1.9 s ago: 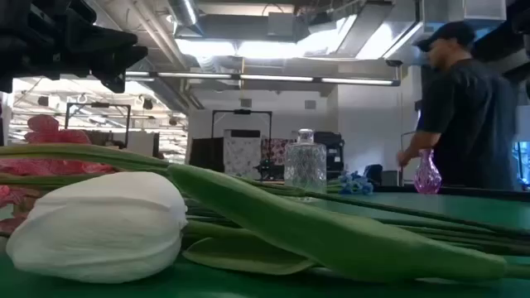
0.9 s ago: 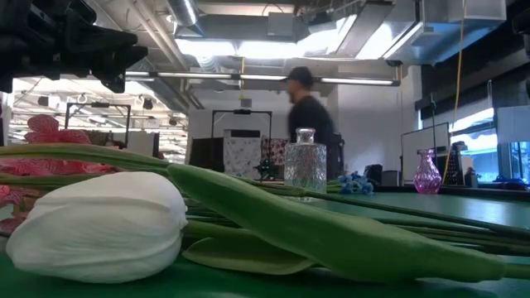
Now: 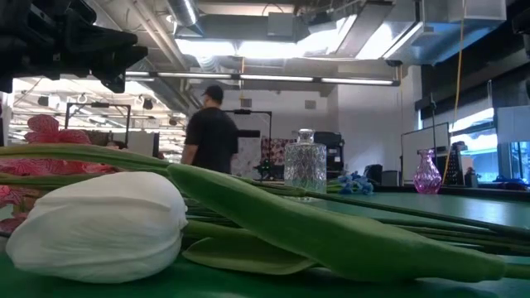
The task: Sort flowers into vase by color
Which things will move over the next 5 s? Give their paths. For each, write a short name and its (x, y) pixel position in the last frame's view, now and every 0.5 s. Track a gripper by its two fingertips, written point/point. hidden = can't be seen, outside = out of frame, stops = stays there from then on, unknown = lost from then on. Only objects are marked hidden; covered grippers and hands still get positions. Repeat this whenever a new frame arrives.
pink flower bunch: hidden hidden hidden hidden hidden hidden hidden hidden hidden (184, 98) (255, 40)
robot's left gripper: (146, 51)/(136, 40) (138, 4)/outside outside (188, 13)/outside (127, 84)/(138, 73) (89, 127)/(103, 123) (68, 139)/(88, 141) (55, 176)/(73, 184) (83, 185)/(84, 185) (208, 67)/(208, 67) outside

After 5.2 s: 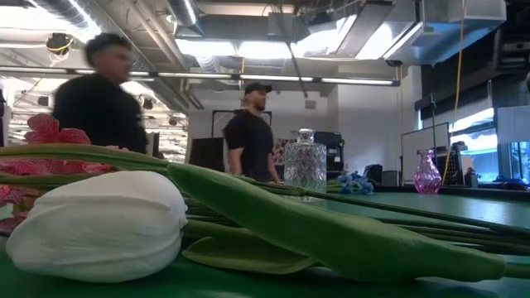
pink flower bunch: (283, 17) (294, 26) (298, 26) (297, 33) (298, 48) (288, 65) (283, 65) stops
robot's left gripper: outside outside outside outside (293, 8)/(296, 4) (262, 24)/(269, 9) (186, 85)/(198, 79) (180, 164)/(194, 156) (175, 189)/(188, 182) (173, 190)/(174, 190) (184, 164)/(185, 164)

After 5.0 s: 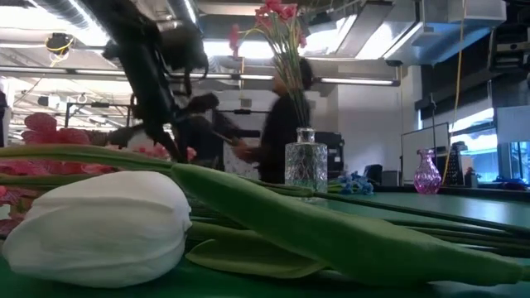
pink flower bunch: (161, 164) (138, 127) (130, 74) hidden hidden hidden hidden hidden (320, 14) (325, 17) (323, 25)
robot's left gripper: (184, 164)/(185, 164) (157, 116)/(158, 115) (137, 75)/(138, 75) outside outside outside outside outside outside outside outside
robot's right gripper: outside outside (444, 43)/(443, 43) outside outside outside outside outside outside outside outside

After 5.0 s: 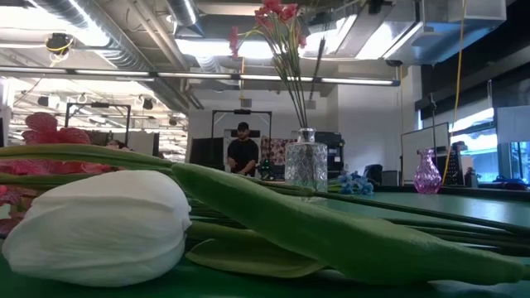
pink flower bunch: (323, 25) (330, 29) (320, 37) (320, 48) (318, 58) (320, 64) stops
robot's right gripper: outside outside (313, 8)/(313, 9) (308, 34)/(309, 37) (301, 45)/(309, 57) (338, 31)/(343, 48) outside/(391, 26) outside outside outside/(351, 78) (279, 207)/(276, 219)

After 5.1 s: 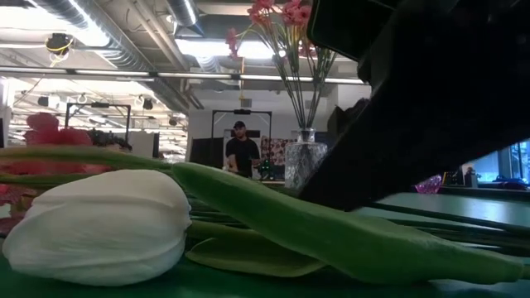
pink flower bunch with long leaves: (166, 188) (235, 180) (325, 175) (344, 164) (355, 115) (366, 67) (365, 34) (346, 28) (326, 21) (316, 19) (316, 26)
robot's right gripper: (285, 219)/(281, 225) (346, 213)/(344, 214) (476, 176)/(470, 176) (438, 168)/(407, 175) (338, 219)/(326, 214) (318, 201)/(317, 201) outside outside outside outside outside

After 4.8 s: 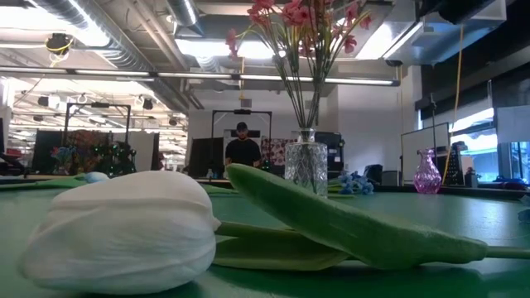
pink flower bunch with long leaves: (317, 23) (315, 31) (313, 40) (312, 50) (312, 56) stops
robot's left gripper: outside outside outside outside outside outside outside (154, 83)/(166, 75) (183, 170)/(190, 166) (182, 177)/(188, 173) (188, 191)/(195, 185)
robot's right gripper: outside outside outside (274, 16)/(277, 21) outside outside outside outside outside outside outside

